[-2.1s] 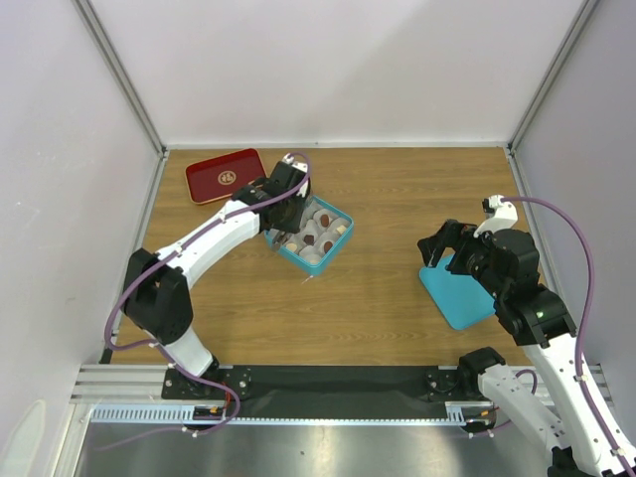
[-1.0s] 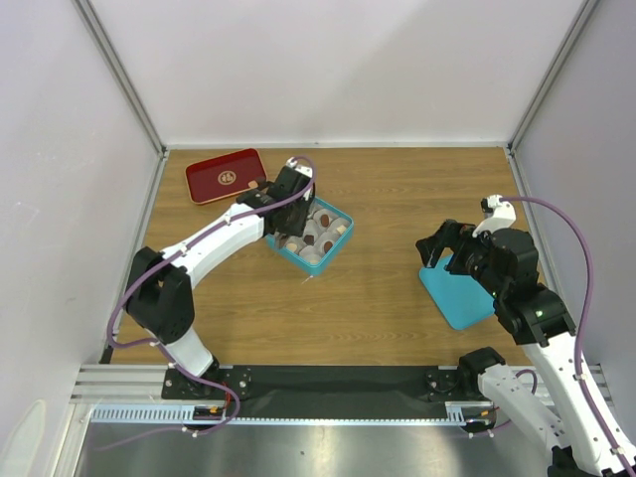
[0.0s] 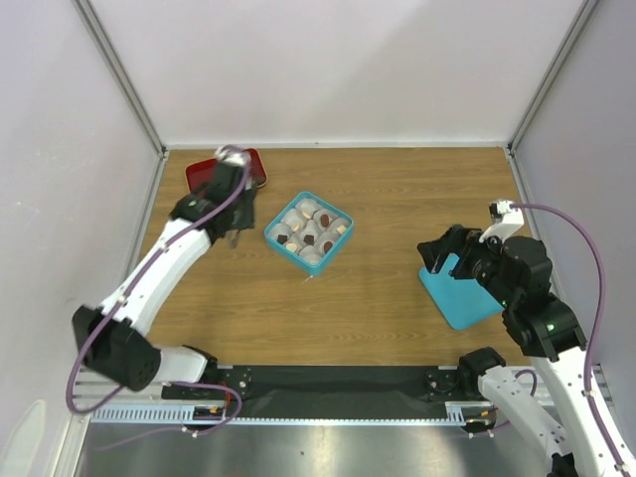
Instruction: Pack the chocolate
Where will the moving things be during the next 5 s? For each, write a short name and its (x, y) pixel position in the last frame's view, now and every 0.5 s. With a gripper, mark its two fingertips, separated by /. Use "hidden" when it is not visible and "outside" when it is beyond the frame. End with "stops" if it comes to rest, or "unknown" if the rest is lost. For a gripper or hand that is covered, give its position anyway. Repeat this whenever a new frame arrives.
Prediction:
metal tongs: (237, 223) (218, 251) (223, 260) (226, 267) stops
robot's left gripper: (233, 218)/(248, 218) (211, 253)/(227, 250) (221, 267)/(238, 265) (217, 272)/(237, 271) (211, 272)/(237, 271) (212, 275)/(242, 274) (212, 242)/(246, 238) (263, 243)/(295, 251) stops
robot's right gripper: (419, 244)/(452, 245) (420, 251)/(451, 249) (420, 256)/(451, 253) (420, 257)/(450, 254) (420, 259)/(451, 256) (428, 261)/(461, 259) (427, 241)/(460, 252) (448, 239)/(458, 249) (448, 252)/(453, 259) (448, 251)/(453, 257) (451, 254)/(451, 254)

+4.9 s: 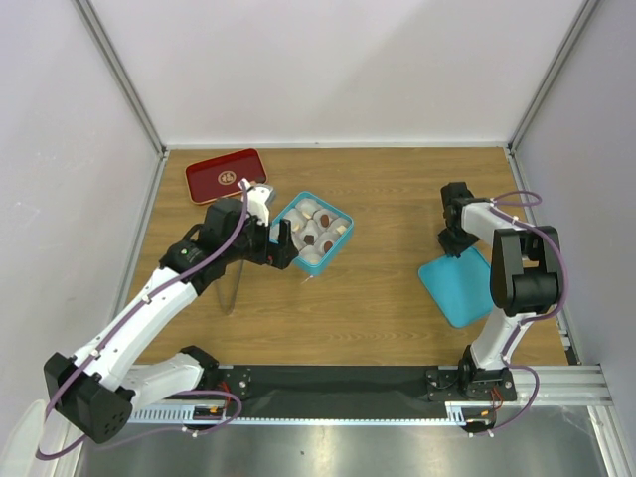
blue box lid: (464, 286) (456, 271) (425, 192) (404, 134) (386, 154) (382, 157) (375, 154) (358, 158) (328, 173) (312, 176) (315, 178)
robot's left gripper: (265, 242)/(296, 251) (269, 242)/(299, 250) (305, 212)/(325, 217) (324, 162)/(326, 163) (348, 125)/(333, 119) (368, 135)/(352, 125) (360, 127)/(354, 122) (348, 128)/(347, 127) (305, 149)/(305, 147) (285, 162)/(284, 160) (286, 167)/(286, 165)
robot's right gripper: (451, 254)/(452, 255) (436, 238)/(436, 238) (416, 171)/(416, 171) (415, 121)/(415, 121) (409, 149)/(409, 149) (404, 151)/(404, 151) (414, 144)/(414, 144) (423, 137)/(419, 147) (401, 171)/(410, 187) (347, 191)/(356, 210) (337, 188)/(338, 193)

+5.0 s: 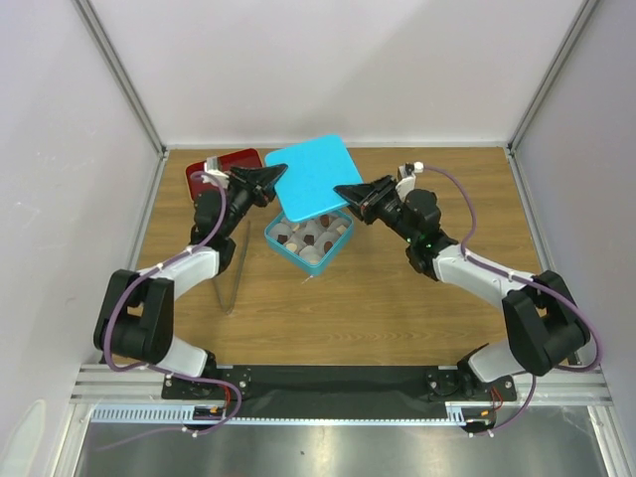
blue box lid: (315, 178) (331, 181) (310, 211) (303, 224) (306, 224) (309, 223) stops
robot's left gripper: (287, 169)/(286, 165) (270, 210)/(270, 194) (241, 200)/(250, 185) (252, 219)/(261, 205) (260, 222)/(269, 208) (261, 223)/(271, 210) (262, 226)/(272, 212) (268, 226)/(279, 213) (275, 229)/(286, 216) stops
robot's right gripper: (337, 187)/(338, 191) (354, 185)/(354, 187) (328, 210)/(328, 212) (324, 219)/(325, 221) (328, 219)/(329, 221) (328, 218)/(329, 220) (328, 221)/(328, 223) stops

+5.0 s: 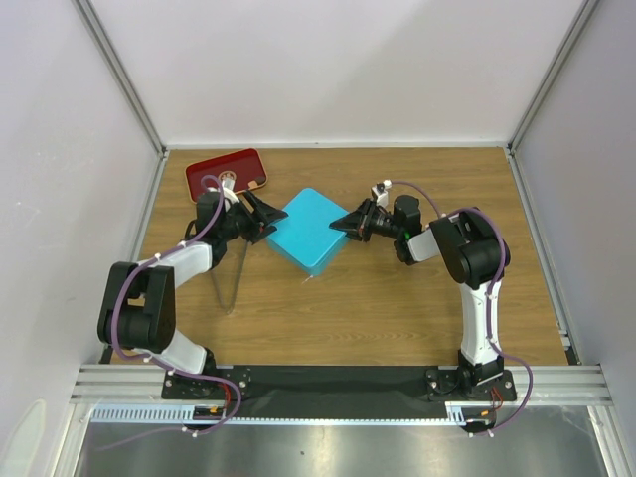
robot's left gripper: (276, 227)/(286, 214) (276, 229)/(287, 216) (277, 229)/(287, 217) (278, 228)/(288, 215) (279, 228)/(289, 215) (279, 226)/(290, 213) (262, 220)/(272, 213) (267, 244)/(267, 244) (292, 182)/(292, 182) (310, 199)/(310, 199) (303, 197)/(303, 197)
robot's right gripper: (331, 224)/(332, 226) (332, 222)/(334, 227) (339, 218)/(342, 224) (345, 212)/(349, 220) (358, 210)/(364, 217) (341, 220)/(344, 222) (345, 215)/(348, 217) (345, 215)/(348, 217) (335, 206)/(335, 206) (337, 219)/(337, 219) (342, 215)/(342, 215)

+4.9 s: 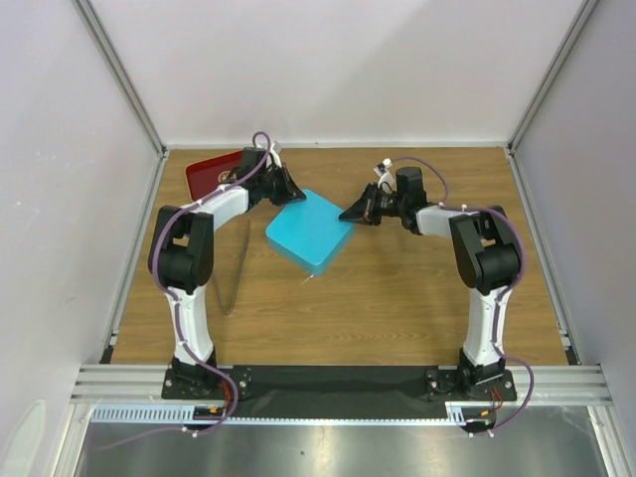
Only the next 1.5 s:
robot's left gripper: (305, 197)/(305, 197) (305, 198)/(305, 198) (274, 169)/(301, 172) (265, 227)/(290, 236)
robot's right gripper: (341, 217)/(341, 217) (349, 211)/(349, 211) (374, 203)/(400, 203) (412, 226)/(446, 232)

